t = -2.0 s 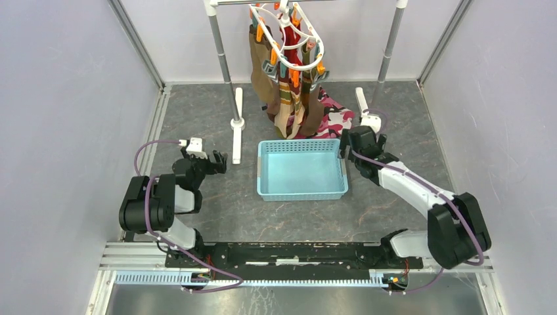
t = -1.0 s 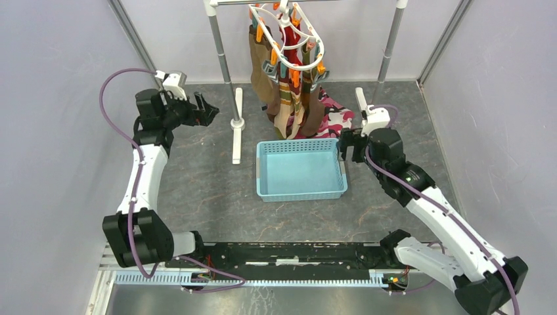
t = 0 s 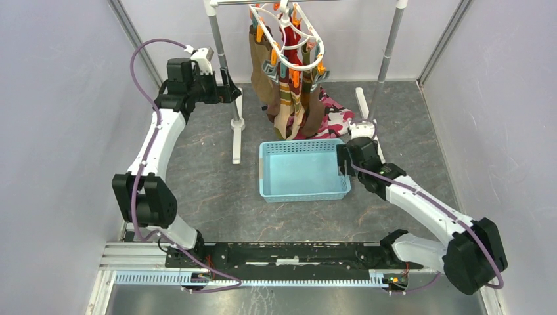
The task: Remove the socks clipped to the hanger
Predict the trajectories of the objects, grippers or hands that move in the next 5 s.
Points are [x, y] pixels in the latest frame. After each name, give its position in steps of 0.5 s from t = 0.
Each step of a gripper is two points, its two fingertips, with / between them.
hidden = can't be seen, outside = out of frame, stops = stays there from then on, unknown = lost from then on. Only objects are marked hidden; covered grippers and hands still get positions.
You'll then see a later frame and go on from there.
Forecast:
brown sock with striped cuff: [314, 106] [314, 106] [317, 107] [320, 116] [304, 131] [290, 136] [283, 136] [281, 139] [279, 141] [278, 143] [278, 147]
beige striped sock with maroon heel: [294, 108] [294, 108] [294, 108] [292, 108] [285, 110] [276, 109] [272, 109] [271, 108] [270, 108] [267, 107] [265, 106]
beige striped sock with olive toe: [284, 106] [284, 106] [283, 106] [281, 106] [276, 106] [271, 104] [273, 101] stops
tan sock: [262, 74] [262, 74] [262, 74] [263, 73] [268, 71] [273, 69] [277, 68] stops
red sock: [292, 50] [292, 50] [291, 50] [292, 50] [301, 51] [306, 53] [313, 54] stops
olive striped socks: [307, 78] [307, 78] [307, 81] [308, 88] [308, 87] [305, 90] [303, 93] [302, 96] [301, 100] stops
robot's left gripper: [219, 92]/[239, 92] [223, 101]/[241, 103] [227, 118]/[244, 120] [230, 121]/[246, 125] [249, 126]/[262, 134] [271, 140]/[280, 155] [273, 144]/[284, 160] [278, 147]/[278, 147] [277, 154]/[277, 154] [278, 163]/[278, 163] [277, 164]/[277, 164]
robot's right gripper: [343, 163]/[364, 161] [315, 98]/[341, 95] [313, 97]/[322, 95] [324, 108]/[324, 108] [303, 121]/[303, 121] [285, 128]/[285, 128] [278, 128]/[278, 128] [279, 120]/[293, 116] [289, 91]/[304, 85] [279, 86]/[290, 81] [280, 80]/[283, 79]

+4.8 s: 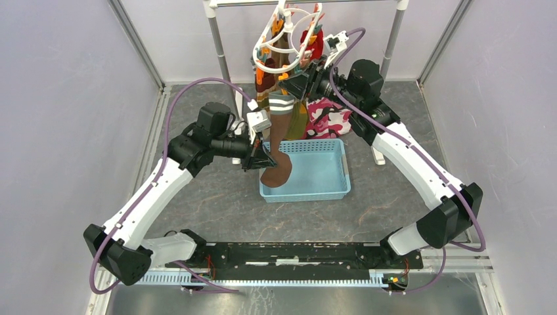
brown sock with striped cuff: [278, 144] [278, 153] [280, 165] [281, 172] stops
beige striped sock with maroon heel: [265, 106] [265, 106] [268, 107] [270, 108] [270, 108] [268, 108] [269, 108] [267, 108] [273, 111] [272, 124] [271, 129]
tan sock: [279, 68] [279, 68] [279, 67] [279, 66] [279, 66] [279, 66] [279, 66] [279, 66] [277, 68] [266, 71] [263, 71]
tan sock: hidden hidden [284, 59] [284, 59] [284, 59] [284, 59] [284, 59] [284, 59] [281, 59] [264, 63] [260, 63]
red sock: [313, 50] [314, 50] [316, 50] [316, 51] [316, 54] [315, 53] [316, 54] [314, 52] [318, 54] [297, 54] [295, 54]
olive striped socks: [297, 102] [296, 102] [297, 102] [299, 99] [300, 96] [300, 96] [300, 96] [300, 97] [301, 96] [307, 94] [309, 94]
robot's left gripper: [277, 164]/[277, 164] [278, 160]/[278, 160] [278, 150]/[288, 166] [237, 132]/[251, 145] [230, 124]/[246, 134] [225, 123]/[242, 133] [226, 123]/[242, 133] [226, 123]/[242, 133] [229, 123]/[244, 132] [255, 101]/[267, 107] [272, 97]/[280, 101]
robot's right gripper: [279, 82]/[284, 79] [282, 80]/[285, 78] [284, 84]/[291, 81] [291, 113]/[309, 106] [263, 130]/[284, 121] [271, 113]/[273, 113] [270, 118]/[288, 113] [264, 112]/[271, 111] [280, 120]/[280, 120] [269, 128]/[269, 128] [265, 135]/[265, 135]

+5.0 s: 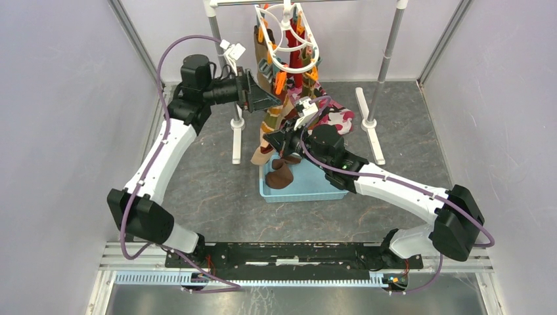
beige striped sock with maroon heel: [271, 129] [268, 130] [285, 144] [302, 159] [306, 169] [307, 174] stops
beige striped sock with olive toe: [275, 104] [276, 104] [277, 106] [277, 108] [278, 108] [277, 109] [277, 115] [284, 119] [282, 128] [281, 132] [280, 135]
brown sock with striped cuff: [267, 90] [267, 90] [268, 91] [269, 91] [268, 93] [268, 94] [269, 97] [272, 97] [276, 94] [279, 95] [281, 95]
tan sock: [260, 63] [265, 64] [268, 65] [270, 65] [267, 66] [264, 66] [261, 66] [257, 66] [253, 73] stops
red sock: [295, 54] [298, 54] [300, 54] [301, 54] [299, 56] [297, 57] [294, 55] [292, 52] [283, 55] stops
robot's left gripper: [272, 97]/[280, 101] [279, 81]/[286, 83] [283, 78]/[285, 78] [286, 79]/[287, 79] [287, 81]/[288, 81] [288, 82]/[290, 83] [284, 86]/[292, 89] [264, 94]/[273, 103] [273, 99]/[282, 104] [285, 91]/[292, 95] [291, 80]/[295, 82]
robot's right gripper: [265, 135]/[265, 135] [263, 136]/[263, 136] [264, 134]/[264, 134] [297, 146]/[297, 146] [310, 163]/[331, 158] [284, 131]/[307, 121] [275, 106]/[289, 100] [281, 106]/[281, 106] [281, 117]/[281, 117] [278, 124]/[278, 124] [277, 127]/[277, 127]

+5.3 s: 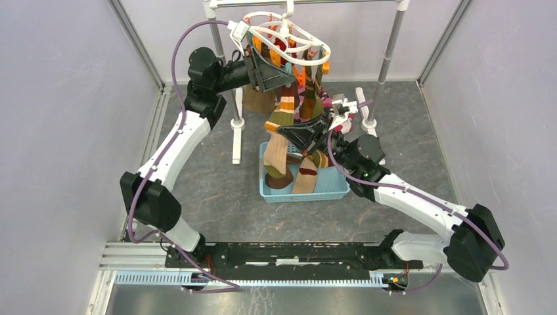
beige striped sock with olive toe: [279, 137] [277, 150] [288, 160] [312, 168] [320, 176] stops
brown sock with striped cuff: [283, 96] [284, 97] [283, 97] [280, 99] [280, 102] [276, 99] [275, 102] [274, 109] [272, 119] stops
robot's left gripper: [293, 74]/[295, 76] [294, 71]/[295, 72] [289, 66]/[290, 66] [291, 73]/[291, 73] [290, 74]/[291, 74] [290, 74]/[291, 74] [289, 73]/[290, 74] [258, 83]/[267, 87] [265, 91]/[274, 92] [271, 79]/[282, 82] [282, 73]/[290, 74]
robot's right gripper: [278, 128]/[278, 128] [277, 128]/[277, 128] [278, 133]/[278, 133] [310, 149]/[319, 146] [315, 148]/[336, 143] [281, 133]/[303, 121] [268, 100]/[277, 96] [280, 108]/[280, 108] [268, 126]/[268, 126] stops

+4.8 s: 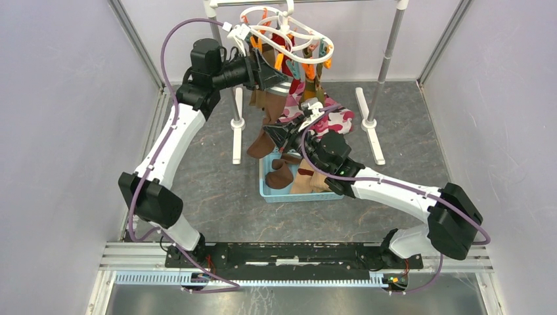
brown sock with striped cuff: [271, 120] [271, 120] [273, 120] [271, 121] [267, 127] [264, 145] [295, 169] [310, 177] stops
tan sock: [255, 75] [250, 83] [255, 84] [252, 82] [252, 75] [250, 76] [252, 78] [250, 81] [248, 83] [246, 83] [254, 80]
robot's left gripper: [277, 76]/[287, 77] [286, 68]/[290, 68] [285, 61]/[288, 60] [280, 68]/[287, 67] [281, 66]/[289, 67] [284, 61]/[287, 62] [286, 63]/[289, 63] [289, 64]/[292, 64] [290, 64]/[293, 64] [286, 65]/[294, 65] [260, 83]/[274, 85]
robot's right gripper: [264, 125]/[264, 125] [265, 126]/[265, 126] [266, 127]/[266, 127] [264, 130]/[264, 130] [260, 132]/[260, 132] [260, 134]/[260, 134] [288, 150]/[288, 150] [305, 161]/[326, 151] [265, 121]/[287, 108] [254, 85]/[271, 80] [273, 92]/[273, 92]

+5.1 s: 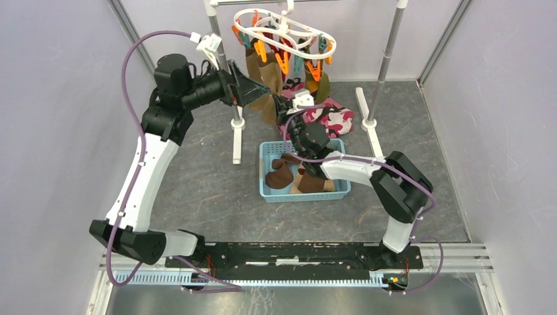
tan sock: [271, 90] [274, 101] [271, 107] [269, 110] [267, 112] [274, 124] [287, 144] [301, 174] [297, 176] stops
tan sock: [255, 80] [254, 91] [263, 93] [265, 89] [258, 93] [256, 93] [260, 93] [263, 98] [259, 99] stops
red sock: [276, 61] [275, 66] [270, 71] [265, 73] [273, 70] [275, 71] [275, 73] [276, 75] [273, 77] [274, 76] [276, 74]
olive striped socks: [317, 78] [309, 83] [307, 80] [301, 77] [311, 78] [313, 79] [308, 82] [310, 84] [305, 86] [307, 85] [309, 84]
robot's left gripper: [255, 86]/[270, 89] [256, 87]/[270, 89] [266, 70]/[278, 71] [269, 63]/[281, 61] [272, 56]/[282, 56] [276, 56]/[278, 56] stops
robot's right gripper: [274, 93]/[274, 93] [277, 108]/[277, 108] [272, 115]/[272, 115] [267, 114]/[267, 114] [264, 116]/[264, 116] [262, 116]/[262, 116] [284, 143]/[284, 143] [298, 163]/[313, 158] [297, 149]/[304, 147] [283, 163]/[299, 157] [251, 99]/[274, 92]

